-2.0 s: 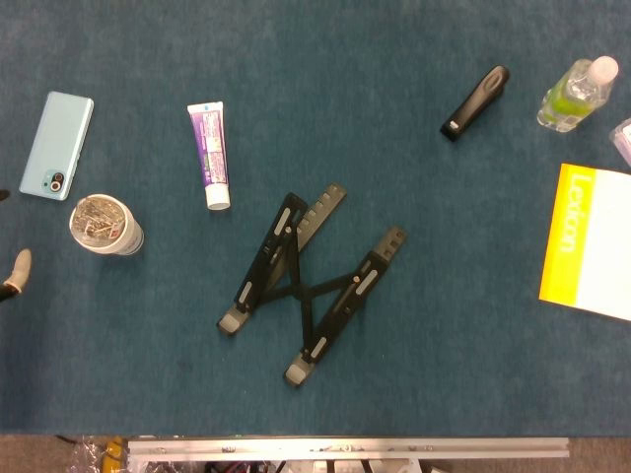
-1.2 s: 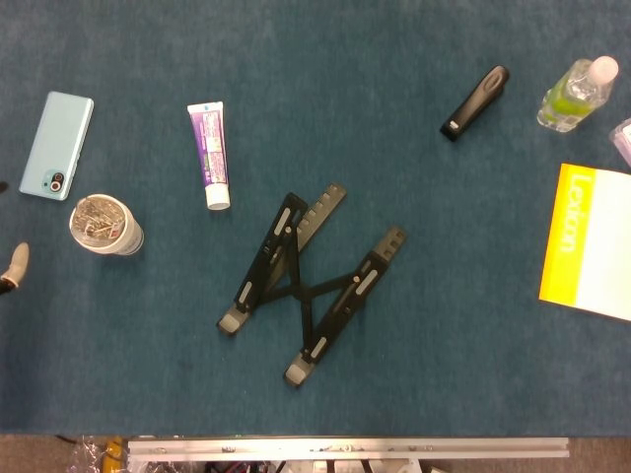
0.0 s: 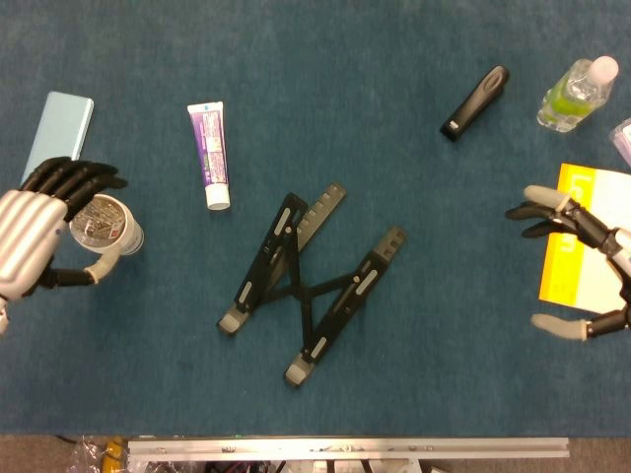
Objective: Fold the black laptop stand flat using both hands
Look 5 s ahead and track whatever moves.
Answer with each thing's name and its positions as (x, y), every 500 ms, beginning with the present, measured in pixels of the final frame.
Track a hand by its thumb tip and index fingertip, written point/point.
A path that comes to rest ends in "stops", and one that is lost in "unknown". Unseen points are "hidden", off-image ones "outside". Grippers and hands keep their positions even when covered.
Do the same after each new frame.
left robot hand: (118, 246)/(125, 183) (133, 247)/(143, 183) (194, 251)/(211, 193) (235, 243)/(253, 194) (258, 234)/(274, 198) (266, 237)/(283, 210) (271, 237)/(289, 212) (261, 236)/(283, 215) (228, 240)/(259, 225) (205, 238)/(245, 229) (188, 237)/(235, 234)
right robot hand: (534, 319)/(527, 191) (501, 326)/(487, 202) (503, 345)/(484, 220) (510, 346)/(492, 221) (516, 342)/(499, 218) (522, 338)/(507, 215) (526, 334)/(513, 211) (527, 331)/(516, 208) (526, 332)/(516, 208) (520, 334)/(510, 210) (513, 335)/(503, 211)

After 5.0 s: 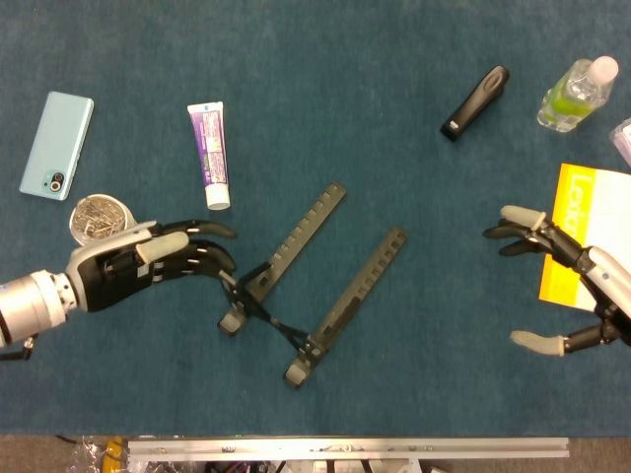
left robot hand: (186, 237)/(235, 235) (160, 239)/(213, 239) (191, 231)/(241, 233) (201, 213)/(254, 228) (215, 213)/(269, 238) (223, 222)/(273, 247) (210, 231)/(261, 256) (205, 233)/(257, 259) (208, 232)/(258, 257) (207, 226)/(257, 251) (202, 221)/(253, 245)
right robot hand: (513, 335)/(503, 211) (507, 338)/(496, 213) (515, 336)/(506, 211) (522, 332)/(513, 208) (523, 329)/(516, 206) (524, 328)/(518, 205) (511, 338)/(499, 217) (468, 370)/(438, 254) (424, 399)/(374, 294) (410, 389)/(343, 313) (393, 367)/(315, 315)

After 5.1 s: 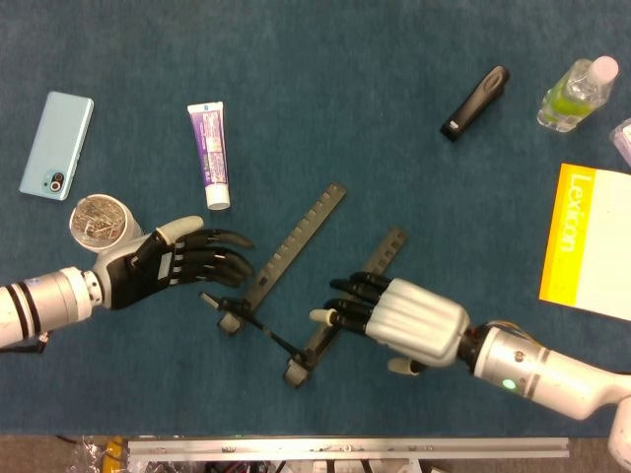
left robot hand: (201, 221)/(252, 244) (196, 217)/(249, 240) (196, 217)/(249, 241) (197, 218)/(250, 242) (191, 214)/(246, 236) (192, 213)/(246, 236) (189, 212)/(241, 229) (180, 236)/(221, 214) (166, 284)/(203, 206) (167, 305)/(202, 220) (206, 319)/(242, 235)
right robot hand: (390, 365)/(312, 315) (383, 378)/(297, 340) (396, 383)/(309, 348) (407, 372)/(324, 334) (396, 379)/(314, 350) (390, 390)/(309, 359) (403, 365)/(322, 322) (444, 296)/(380, 226) (485, 236)/(442, 142) (504, 233)/(467, 131) (519, 232)/(488, 128)

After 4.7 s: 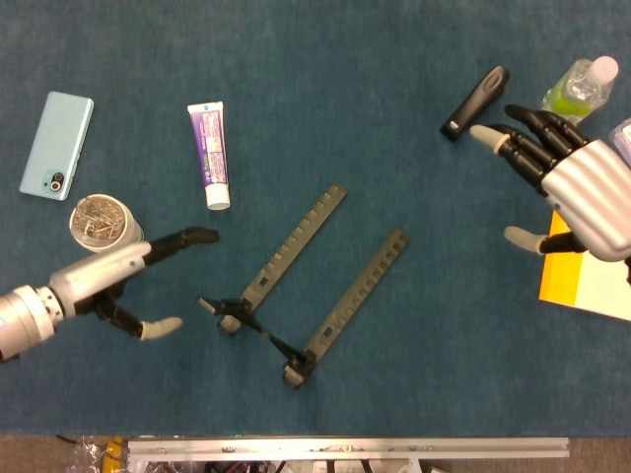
black folding laptop stand: (303, 292) (304, 292) (306, 290) (311, 291) (314, 291) (312, 288) (312, 287) (314, 286) stops
left robot hand: (180, 321)/(217, 236) (222, 318)/(259, 234) (261, 302)/(300, 221) (295, 299)/(337, 222) (306, 290)/(345, 215) (307, 270)/(340, 194) (308, 263)/(338, 187) (330, 258)/(359, 185) (325, 244)/(354, 169) (286, 232)/(310, 151) (263, 259)/(284, 183)
right robot hand: (507, 233)/(472, 130) (527, 231)/(499, 126) (535, 228)/(512, 121) (535, 229)/(514, 122) (536, 231)/(517, 122) (537, 230)/(519, 121) (538, 231)/(521, 122) (546, 229)/(531, 119) (549, 227)/(536, 117) (537, 238)/(521, 129) (531, 244)/(511, 135)

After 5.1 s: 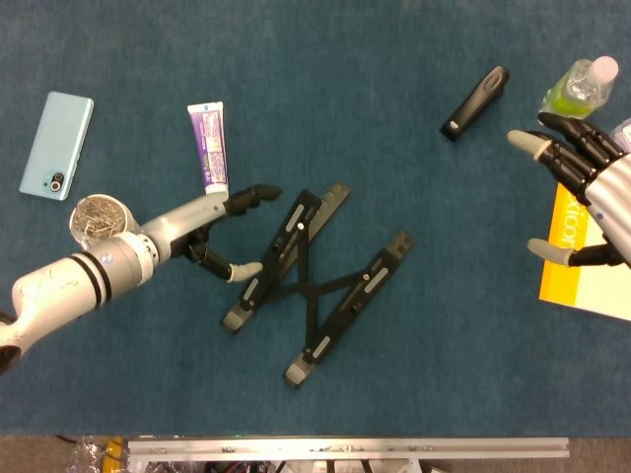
left robot hand: (260, 266)/(280, 192) (263, 281)/(281, 213) (257, 292)/(277, 230) (248, 289)/(270, 227) (232, 282)/(264, 210) (199, 268)/(233, 197) (187, 274)/(224, 205) (221, 285)/(266, 225) (232, 271)/(282, 220) (243, 281)/(295, 234) (250, 283)/(301, 234)
right robot hand: (530, 244)/(510, 136) (530, 245)/(510, 137) (529, 244)/(509, 136) (529, 243)/(510, 134) (528, 249)/(503, 145) (506, 269)/(457, 180) (469, 277)/(403, 205) (433, 273)/(365, 214) (406, 286)/(334, 241) (385, 292)/(317, 261) (373, 287)/(307, 263)

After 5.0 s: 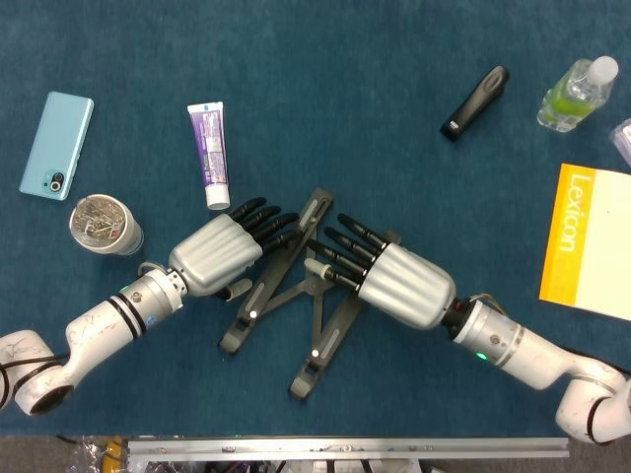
left robot hand: (250, 283)/(301, 234) (252, 284)/(298, 236) (255, 289)/(302, 240) (260, 298)/(306, 246) (262, 300)/(306, 246) (226, 264)/(268, 204) (142, 217)/(161, 140) (62, 227)/(57, 143) (18, 237)/(6, 156) (9, 244)/(0, 165) (9, 246)/(0, 168)
right robot hand: (373, 287)/(307, 263) (371, 286)/(306, 258) (366, 283)/(300, 251) (361, 279)/(294, 242) (361, 275)/(291, 235) (376, 281)/(298, 239) (393, 301)/(308, 250) (381, 308)/(288, 273) (366, 308)/(270, 284) (358, 309)/(264, 289) (357, 310)/(265, 291)

